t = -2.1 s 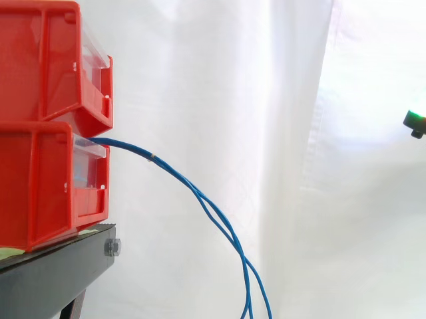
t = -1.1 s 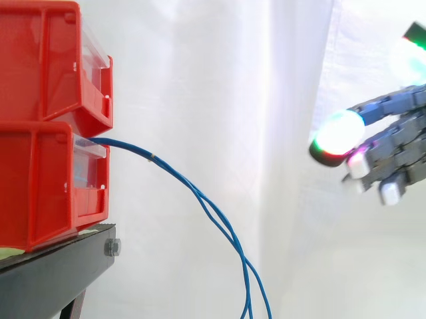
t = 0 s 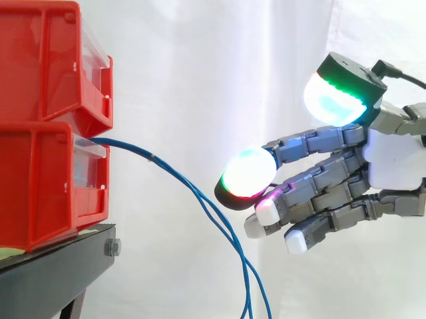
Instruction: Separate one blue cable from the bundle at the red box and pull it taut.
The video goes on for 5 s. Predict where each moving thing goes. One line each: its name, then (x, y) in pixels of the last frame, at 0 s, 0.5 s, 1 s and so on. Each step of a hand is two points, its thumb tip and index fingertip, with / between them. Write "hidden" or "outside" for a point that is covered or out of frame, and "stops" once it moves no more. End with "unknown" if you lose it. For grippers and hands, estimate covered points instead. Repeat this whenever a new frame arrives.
five-fingered robot hand: (313, 94)/(230, 181) (290, 112)/(209, 198) (266, 130)/(188, 215) (248, 156)/(170, 239) (232, 168)/(154, 250) (220, 175)/(151, 247) (216, 179)/(152, 244) (208, 154)/(148, 216) (200, 145)/(142, 204) (195, 156)/(140, 212) (193, 153)/(136, 209)

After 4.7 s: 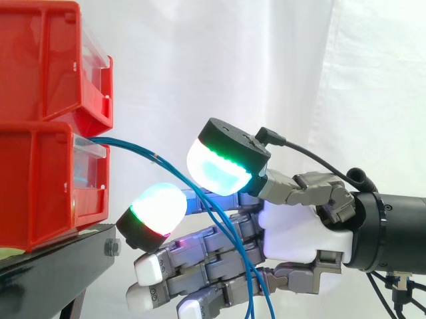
blue cable bundle: (206, 201) (206, 201) (210, 199) (217, 197) (218, 196) (219, 195) (220, 195) (215, 197) (211, 199) (209, 200) (208, 201)
five-fingered robot hand: (194, 160)/(139, 215) (192, 148)/(134, 205) (190, 139)/(135, 198) (188, 131)/(142, 195) (184, 133)/(142, 193) (179, 135)/(141, 191) (176, 136)/(141, 191) (178, 137)/(143, 196) (181, 137)/(144, 201) (182, 142)/(145, 203) (181, 151)/(146, 205)

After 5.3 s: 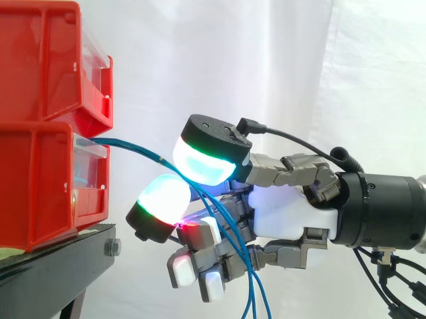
blue cable bundle: (207, 201) (214, 195) (218, 192) (216, 195) (220, 195) (230, 187) (227, 189) (231, 186) (232, 186) stops
five-fingered robot hand: (181, 156)/(147, 205) (175, 141)/(143, 192) (171, 133)/(141, 184) (175, 143)/(142, 187) (182, 148)/(146, 190) (171, 116)/(150, 178) (178, 137)/(152, 179) (180, 125)/(151, 175) (177, 125)/(153, 174) (172, 106)/(156, 173) (178, 111)/(157, 172)

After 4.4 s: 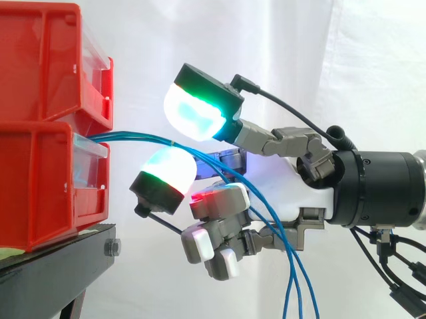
blue cable bundle: (234, 185) (235, 185) (236, 185) (237, 186) (236, 186) (234, 187) (236, 187) (235, 187) (234, 187) (230, 189) (226, 190)
five-fingered robot hand: (171, 106)/(156, 173) (177, 110)/(157, 173) (182, 114)/(158, 172) (179, 107)/(158, 171) (172, 108)/(159, 173) (170, 121)/(159, 176) (174, 122)/(159, 176) (178, 126)/(157, 178) (172, 120)/(154, 181) (173, 121)/(151, 183) (173, 123)/(147, 184)

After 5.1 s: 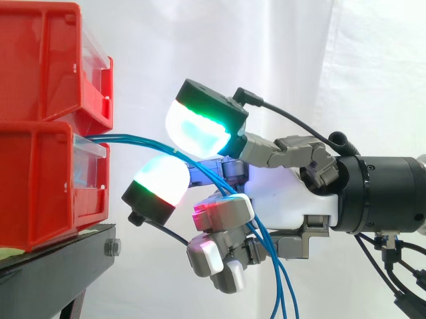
blue cable bundle: (226, 191) (226, 191) (227, 191) (228, 191) (231, 189) (230, 190) (233, 189) (236, 189) (241, 187) stops
five-fingered robot hand: (173, 123)/(146, 185) (174, 127)/(150, 184) (176, 131)/(153, 183) (177, 135)/(156, 181) (181, 115)/(152, 179) (172, 123)/(151, 179) (172, 126)/(154, 178) (176, 125)/(158, 177) (191, 126)/(160, 175) (182, 119)/(160, 174) (178, 116)/(159, 174)

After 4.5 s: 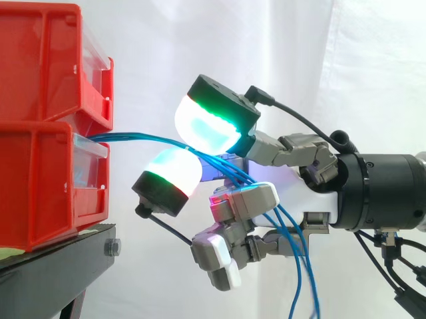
blue cable bundle: (240, 185) (239, 186) (239, 186) (238, 186) (235, 187) (234, 193) (238, 187) (238, 184) (238, 181) (243, 179) (241, 180)
five-fingered robot hand: (182, 119)/(160, 174) (178, 116)/(159, 174) (174, 113)/(158, 173) (170, 110)/(156, 173) (171, 122)/(158, 174) (180, 136)/(164, 188) (189, 132)/(162, 181) (191, 128)/(159, 175) (193, 124)/(156, 168) (182, 105)/(153, 162) (173, 101)/(152, 158)

